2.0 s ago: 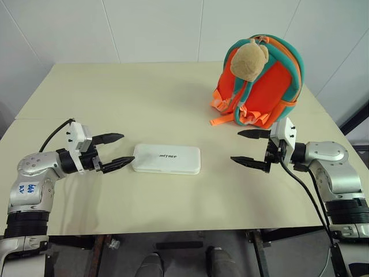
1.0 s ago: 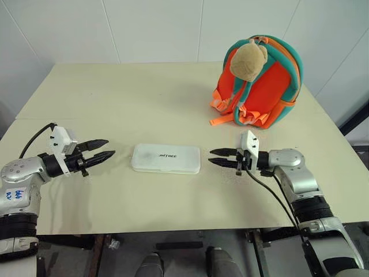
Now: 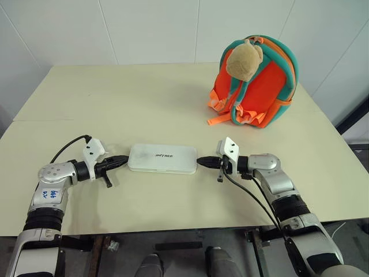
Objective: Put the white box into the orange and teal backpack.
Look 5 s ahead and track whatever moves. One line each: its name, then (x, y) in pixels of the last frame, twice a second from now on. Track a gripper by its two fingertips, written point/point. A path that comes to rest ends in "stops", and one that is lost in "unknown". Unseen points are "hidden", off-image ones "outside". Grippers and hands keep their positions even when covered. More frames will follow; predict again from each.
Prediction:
white box: (163, 159) (167, 159) (178, 164) (177, 164) (175, 165) (171, 165) (166, 166) (170, 166) (162, 162) (160, 161) (151, 156)
orange and teal backpack: (259, 83) (259, 83) (259, 83) (259, 83) (259, 83) (259, 83) (259, 83) (259, 83) (255, 82) (254, 80) (246, 80)
tan plush zipper charm: (248, 61) (248, 61) (248, 61) (248, 61) (248, 61) (248, 61) (248, 61) (248, 61) (243, 61) (237, 56) (228, 54)
left gripper: (127, 159)/(129, 158) (131, 160)/(134, 159) (141, 173)/(143, 172) (128, 164)/(136, 171) (129, 157)/(137, 163) (141, 159)/(147, 162) (153, 162)/(157, 161) (158, 167)/(162, 166) (152, 165)/(156, 163) (150, 165)/(154, 164) (143, 162)/(147, 160)
right gripper: (197, 160)/(196, 161) (202, 161)/(201, 162) (213, 163)/(212, 164) (225, 156)/(221, 170) (224, 151)/(218, 169) (212, 153)/(206, 171) (201, 155)/(194, 173) (206, 157)/(201, 175) (249, 106)/(232, 118) (235, 80)/(217, 93) (216, 84)/(205, 94)

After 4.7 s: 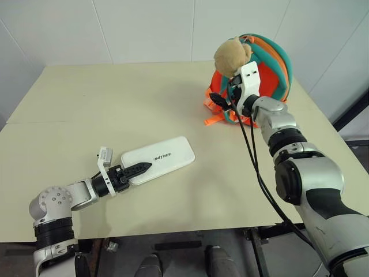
white box: (158, 160) (147, 154) (128, 143) (106, 122) (101, 105) (106, 113) (119, 124) hidden hidden hidden hidden
orange and teal backpack: (251, 80) (243, 80) (223, 89) (198, 117) (192, 138) (192, 137) (194, 136) stops
tan plush zipper charm: (232, 57) (225, 52) (222, 46) (229, 63) (232, 99) (222, 102) (212, 103) (212, 110) (210, 113) (208, 116) (212, 115)
left gripper: (148, 166)/(152, 164) (140, 159)/(144, 157) (125, 151)/(127, 148) (103, 136)/(104, 131) (95, 128)/(96, 123) (99, 135)/(100, 131) (109, 138)/(112, 137) (167, 127)/(171, 132) (160, 112)/(163, 130) (149, 95)/(150, 128) (191, 78)/(190, 122)
right gripper: (225, 80)/(209, 95) (210, 87)/(202, 94) (203, 102)/(199, 104) (207, 142)/(203, 144) (207, 175)/(203, 176) (204, 174)/(201, 175) (205, 174)/(202, 175) (199, 177)/(196, 178) (198, 177)/(195, 179) (197, 176)/(195, 178) (196, 173)/(193, 174)

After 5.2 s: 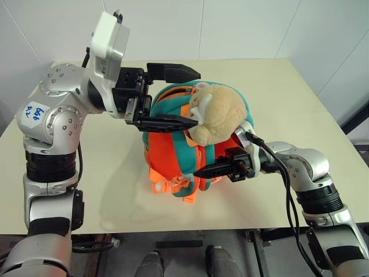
orange and teal backpack: (197, 136) (197, 137) (195, 135) (181, 133) (181, 133) (178, 132) (173, 131) (167, 130) (182, 134) (185, 136) (186, 137)
tan plush zipper charm: (216, 114) (215, 118) (208, 107) (146, 98) (140, 87) (126, 83) (106, 81) (89, 85) (113, 117) (117, 122) (118, 123)
left gripper: (201, 76)/(198, 122) (214, 88)/(206, 136) (196, 85)/(196, 109) (132, 83)/(133, 98) (125, 77)/(126, 90) (111, 78)/(115, 89) (92, 80)/(98, 88) (77, 87)/(84, 94) (86, 108)/(90, 112) (79, 108)/(91, 120) (96, 105)/(107, 125)
right gripper: (196, 173)/(193, 174) (194, 173)/(191, 174) (194, 171)/(191, 172) (193, 171)/(190, 172) (193, 171)/(190, 172) (190, 170)/(187, 171) (186, 169)/(183, 170) (183, 168)/(180, 169) (184, 171)/(181, 172) (184, 173)/(182, 174) (184, 174)/(181, 176)

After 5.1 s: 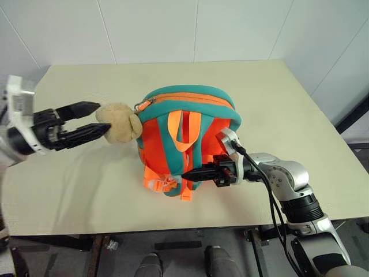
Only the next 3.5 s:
tan plush zipper charm: (119, 123) (124, 128) (101, 140) (115, 147) (120, 140) (123, 145) (130, 151) (131, 151)
left gripper: (100, 105)/(111, 126) (118, 115)/(134, 133) (96, 127)/(106, 142) (107, 135)/(117, 149) (113, 128)/(123, 142) (120, 134)/(128, 148) (124, 146)/(130, 165) (117, 155)/(123, 179)
right gripper: (184, 175)/(181, 176) (183, 175)/(179, 177) (182, 177)/(178, 178) (187, 172)/(184, 173) (194, 165)/(191, 166) (192, 165)/(190, 166) (207, 156)/(204, 166) (230, 143)/(227, 167)

